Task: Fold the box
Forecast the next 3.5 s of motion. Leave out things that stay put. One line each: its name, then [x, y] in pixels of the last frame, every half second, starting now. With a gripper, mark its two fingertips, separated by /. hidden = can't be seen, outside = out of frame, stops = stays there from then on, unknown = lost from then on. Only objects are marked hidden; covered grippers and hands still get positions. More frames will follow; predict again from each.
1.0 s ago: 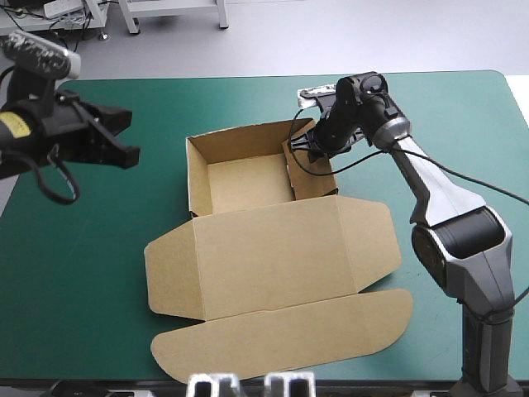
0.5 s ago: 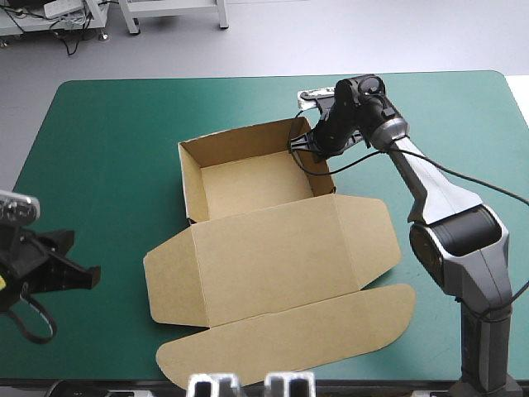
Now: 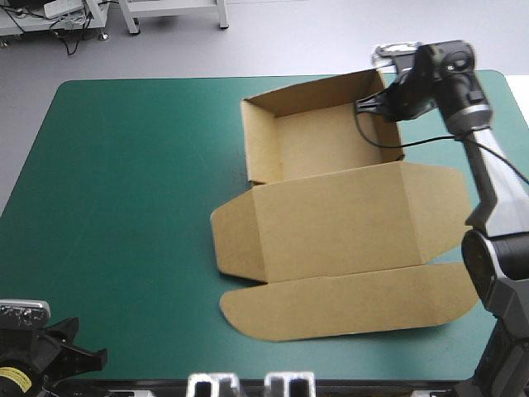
brown cardboard box: [341, 210] [429, 198] [446, 227] [444, 225] [444, 221] stops
left gripper: [74, 318]/[78, 321] [73, 323]/[78, 325] [73, 323]/[78, 325] [73, 323]/[78, 325] [77, 322]/[82, 324] [96, 317]/[102, 320] [115, 321]/[120, 324] [120, 322]/[125, 325]
right gripper: [385, 118]/[391, 117] [513, 125]/[518, 125] [526, 164]/[527, 165] [523, 156]/[527, 157] [512, 150]/[517, 151] [463, 258]/[469, 257] [444, 282]/[450, 281] [443, 280]/[449, 278]

